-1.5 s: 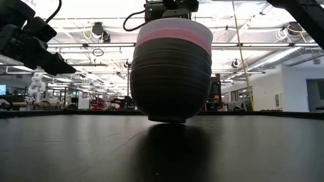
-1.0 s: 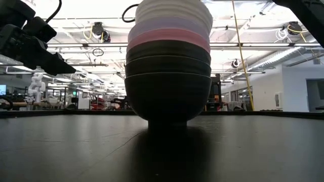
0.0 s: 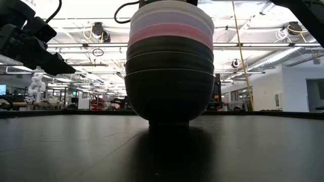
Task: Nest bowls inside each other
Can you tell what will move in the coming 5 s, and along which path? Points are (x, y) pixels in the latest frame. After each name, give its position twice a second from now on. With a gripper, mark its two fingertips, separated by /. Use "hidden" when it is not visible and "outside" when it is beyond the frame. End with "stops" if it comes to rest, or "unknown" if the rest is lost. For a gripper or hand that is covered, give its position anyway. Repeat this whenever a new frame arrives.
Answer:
white bowl: (172, 37) (173, 42) (173, 46) (173, 50) (171, 50) (170, 48) (171, 47) (173, 49) stops
lavender bowl: (171, 48) (172, 51) (172, 54) (172, 57) (170, 57) (169, 56) (170, 55) (170, 57) (168, 54) stops
pink bowl: (170, 57) (171, 60) (171, 63) (171, 66) (169, 66) (168, 65) (169, 63) (170, 66) (168, 63) stops
black bowl: (170, 67) (170, 70) (171, 73) (171, 75) (169, 75) (168, 74) (168, 71) (170, 75) (167, 73) stops
right gripper: (169, 44)/(169, 49) (170, 48)/(170, 52) (172, 52)/(172, 56) (172, 55)/(172, 59) (171, 55)/(171, 59) (171, 54)/(171, 58) (170, 54)/(170, 58) (175, 42)/(175, 48) (172, 33)/(171, 51) (179, 22)/(178, 44) (189, 24)/(188, 45)

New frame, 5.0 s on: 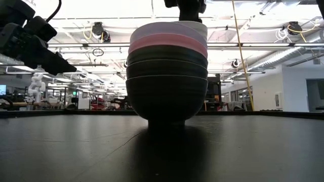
right gripper: (189, 24)/(188, 45) (190, 30)/(188, 48) (190, 37)/(188, 50) (190, 40)/(188, 51) (190, 44)/(188, 53) (182, 46)/(181, 52) (168, 38)/(167, 43) (153, 30)/(153, 35) (141, 27)/(141, 31) (131, 27)/(130, 30) (132, 32)/(131, 35)

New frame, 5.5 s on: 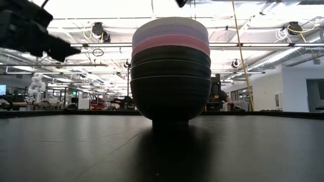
left gripper: (81, 52)/(79, 51) (82, 41)/(80, 38) (80, 48)/(79, 45) (79, 54)/(78, 52) (80, 60)/(79, 58) (80, 59)/(79, 57) (79, 57)/(77, 55) (84, 62)/(82, 61) (87, 63)/(85, 61) (85, 57)/(84, 55) (82, 48)/(81, 45)
right gripper: (180, 7)/(182, 7) (222, 6)/(223, 7) (238, 25)/(240, 26) (249, 44)/(251, 45) (250, 52)/(252, 53) (249, 53)/(251, 54) (247, 52)/(249, 53) (244, 55)/(246, 56) (243, 55)/(245, 56) (244, 53)/(246, 55) (246, 51)/(247, 53)

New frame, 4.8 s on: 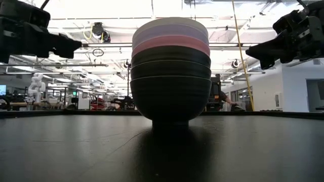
left gripper: (82, 45)/(80, 42) (83, 53)/(82, 51) (85, 58)/(83, 56) stops

